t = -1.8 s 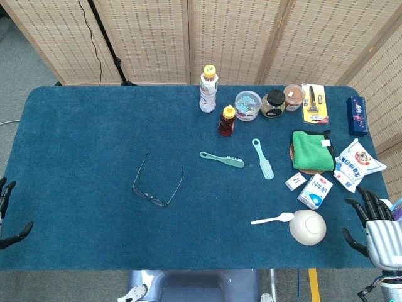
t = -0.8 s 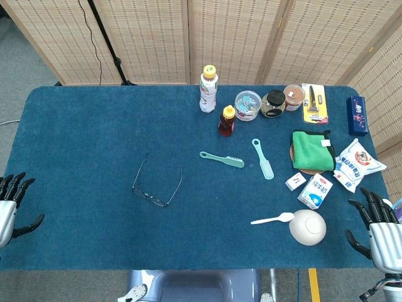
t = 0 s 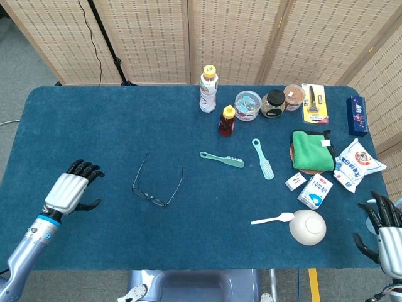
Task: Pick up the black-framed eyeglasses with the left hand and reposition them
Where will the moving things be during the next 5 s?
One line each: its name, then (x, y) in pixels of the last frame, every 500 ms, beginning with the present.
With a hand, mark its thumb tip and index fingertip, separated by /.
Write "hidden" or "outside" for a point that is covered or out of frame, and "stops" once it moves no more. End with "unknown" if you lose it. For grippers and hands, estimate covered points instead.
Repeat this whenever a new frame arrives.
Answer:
black-framed eyeglasses: (156, 188) (156, 188) (154, 189) (148, 192) (146, 194) (146, 194) (146, 194) (146, 194) (145, 196) stops
left robot hand: (100, 200)/(104, 175) (126, 203)/(131, 180) (130, 212)/(136, 189) (127, 223)/(134, 200) (129, 219)/(141, 190) (139, 210)/(155, 181) (148, 209)/(164, 183) (151, 208)/(164, 184) (150, 209)/(161, 187) (151, 210)/(161, 190) (153, 209)/(163, 190)
right robot hand: (355, 234)/(358, 204) (361, 237)/(365, 206) (365, 239)/(369, 209) (367, 240)/(372, 211) (369, 242)/(375, 212) (373, 244)/(380, 213) (377, 244)/(384, 214) (380, 246)/(388, 216) (381, 247)/(391, 217) stops

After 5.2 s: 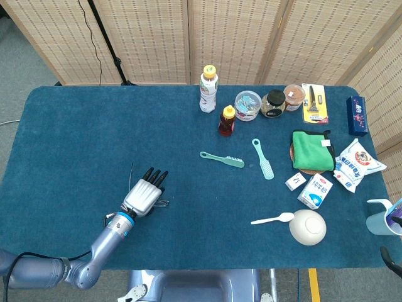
black-framed eyeglasses: (146, 197) (146, 197) (146, 197) (154, 199) (166, 203) (173, 206) (173, 206) (173, 206) (168, 208) stops
left robot hand: (154, 208)/(164, 189) (143, 209)/(161, 178) (128, 207)/(146, 176) (141, 198)/(157, 168) (154, 197)/(172, 166) (162, 208)/(181, 181) (160, 233)/(179, 212) (158, 239)/(175, 225) (142, 233)/(158, 217) (148, 218)/(168, 197) (150, 210)/(171, 190)
right robot hand: (382, 247)/(392, 218) (381, 247)/(391, 218) (380, 248)/(389, 218) (384, 250)/(395, 221) (388, 252)/(399, 222) (388, 252)/(399, 223) (386, 252)/(397, 222) (386, 252)/(396, 223) (383, 250)/(393, 221) (384, 252)/(394, 222) (387, 254)/(398, 224)

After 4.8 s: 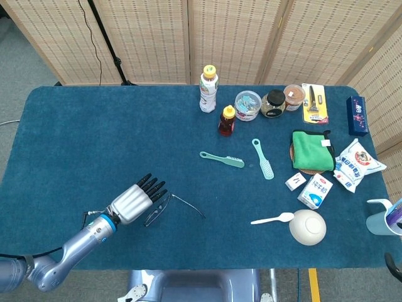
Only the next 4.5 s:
black-framed eyeglasses: (166, 209) (167, 210) (170, 212) (174, 215) (174, 217) (171, 221) (167, 222) stops
left robot hand: (144, 211)/(166, 191) (157, 210)/(177, 190) (165, 212)/(184, 192) (168, 215)/(185, 197) (169, 216)/(184, 200) (168, 217)/(182, 202) (166, 216)/(181, 198) (155, 210)/(174, 186) (120, 205)/(135, 172) (90, 207)/(97, 168)
right robot hand: (386, 254)/(398, 223) (388, 254)/(399, 224) (389, 255)/(400, 225) (391, 255)/(401, 226) (392, 255)/(401, 226) (391, 254)/(401, 226) (389, 253)/(399, 224) (386, 250)/(396, 222) (376, 242)/(384, 214) (365, 235)/(371, 206)

